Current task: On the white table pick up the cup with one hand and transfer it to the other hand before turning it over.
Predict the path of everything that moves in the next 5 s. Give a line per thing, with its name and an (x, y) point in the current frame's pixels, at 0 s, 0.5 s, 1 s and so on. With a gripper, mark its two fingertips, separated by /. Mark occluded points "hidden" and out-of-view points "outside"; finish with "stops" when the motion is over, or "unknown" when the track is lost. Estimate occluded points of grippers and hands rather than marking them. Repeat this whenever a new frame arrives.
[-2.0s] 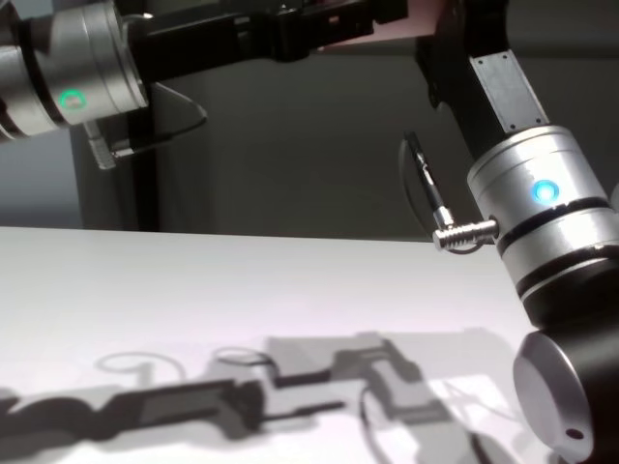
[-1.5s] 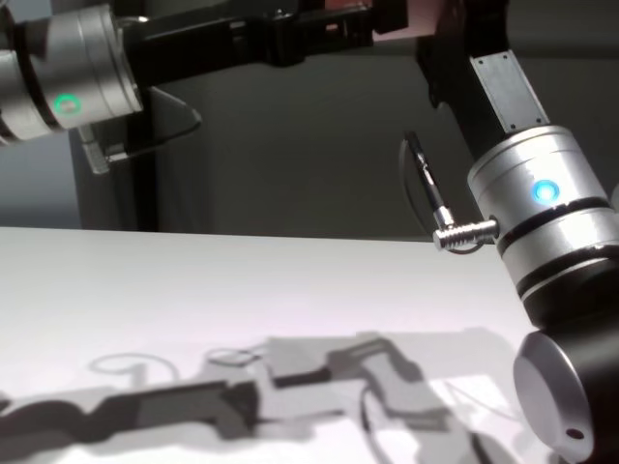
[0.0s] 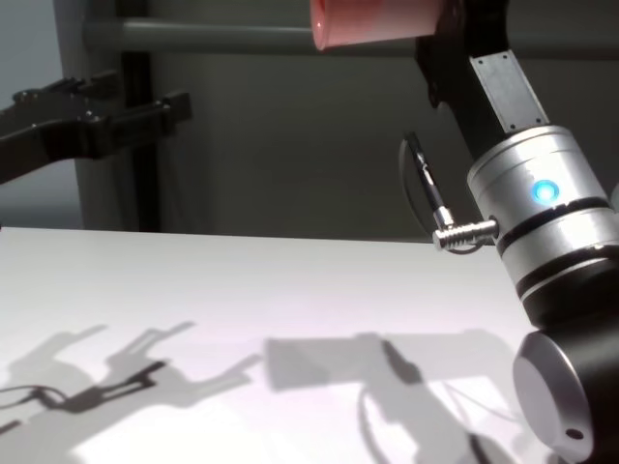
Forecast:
pink plastic cup: (385, 2) (385, 2) (385, 2) (385, 2) (462, 2) (538, 2) (585, 16) (565, 48) (496, 80) (418, 134) (382, 197)
robot's left gripper: (120, 78)/(184, 94) (83, 140)/(152, 155) (69, 183)/(139, 196) stops
robot's right gripper: outside outside outside outside outside outside outside outside (486, 5)/(535, 33) (382, 75)/(436, 83) (323, 147)/(378, 141)

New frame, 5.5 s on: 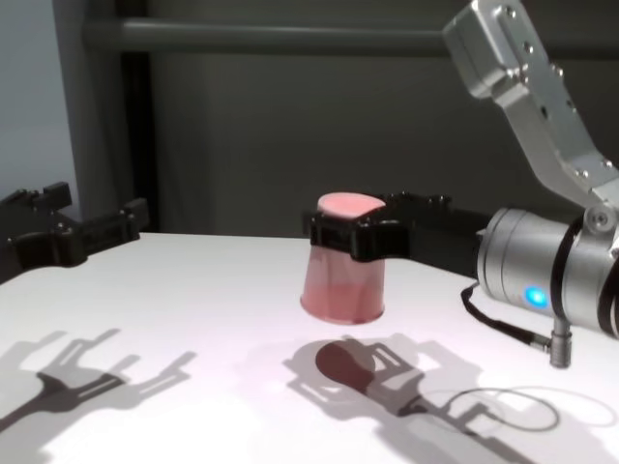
pink plastic cup: (345, 259) (349, 324) (349, 339) stops
robot's right gripper: (309, 221)/(363, 205) (309, 282)/(362, 261) (311, 302)/(364, 279) (307, 302)/(369, 275) (300, 298)/(372, 268) (296, 240)/(370, 213) (352, 159)/(429, 136) (448, 159)/(529, 136) (488, 220)/(569, 195) (489, 248)/(569, 224) (488, 247)/(568, 223)

